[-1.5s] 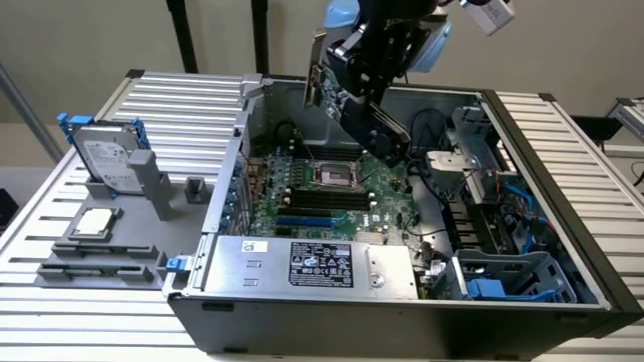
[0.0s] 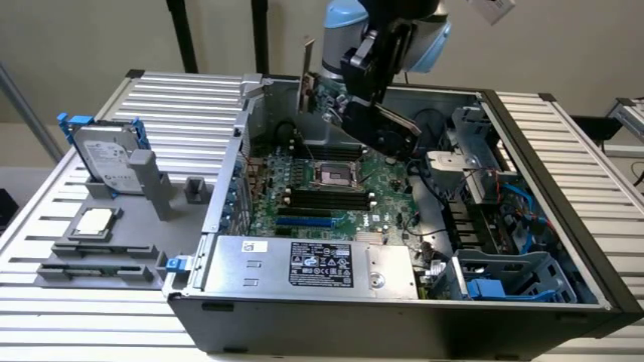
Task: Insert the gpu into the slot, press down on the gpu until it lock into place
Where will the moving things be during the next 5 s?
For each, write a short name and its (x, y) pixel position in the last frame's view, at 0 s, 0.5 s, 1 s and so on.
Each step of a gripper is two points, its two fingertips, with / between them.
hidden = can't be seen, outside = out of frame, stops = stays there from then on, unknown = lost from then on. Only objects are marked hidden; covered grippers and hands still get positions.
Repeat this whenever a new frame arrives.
graphics card: (361, 118) (362, 118) (363, 119) (363, 120) (363, 121) (362, 123) (361, 125) (360, 127) (353, 132) (347, 137) (340, 143)
gripper: (367, 106)/(362, 113) (369, 106)/(364, 113) (370, 106)/(366, 114) (371, 106)/(368, 114) (371, 107)/(369, 115) (370, 108)/(370, 116) (370, 109)/(371, 117) (367, 113)/(369, 121) (364, 116)/(365, 125) (356, 122)/(357, 131) (349, 130)/(349, 138)

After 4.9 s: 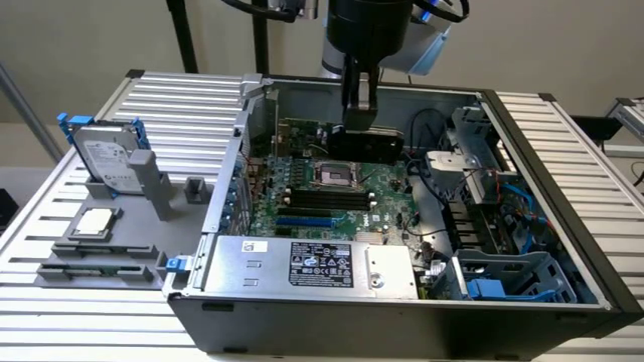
graphics card: (341, 142) (335, 149) (329, 157) (324, 166) (321, 170) (318, 174) (316, 179) (313, 183) (312, 187) stops
gripper: (350, 128)/(351, 136) (343, 136)/(344, 144) (339, 144)/(339, 152) (334, 152)/(335, 160) (331, 158)/(331, 166) (329, 162)/(329, 171) (325, 167)/(325, 176) (324, 170)/(324, 179) (323, 174)/(323, 183) stops

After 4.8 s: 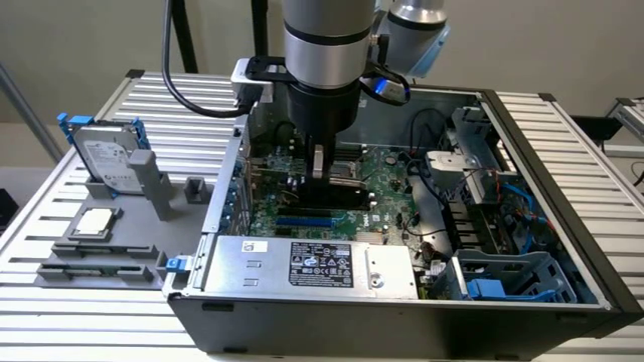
graphics card: (311, 189) (309, 190) (307, 192) (306, 193) (305, 195) (304, 196) (303, 198) stops
gripper: (322, 176)/(322, 185) (321, 177)/(321, 186) (320, 179)/(320, 188) (319, 180)/(319, 189) (319, 182)/(319, 191) (319, 184)/(318, 192) (317, 186)/(316, 194) stops

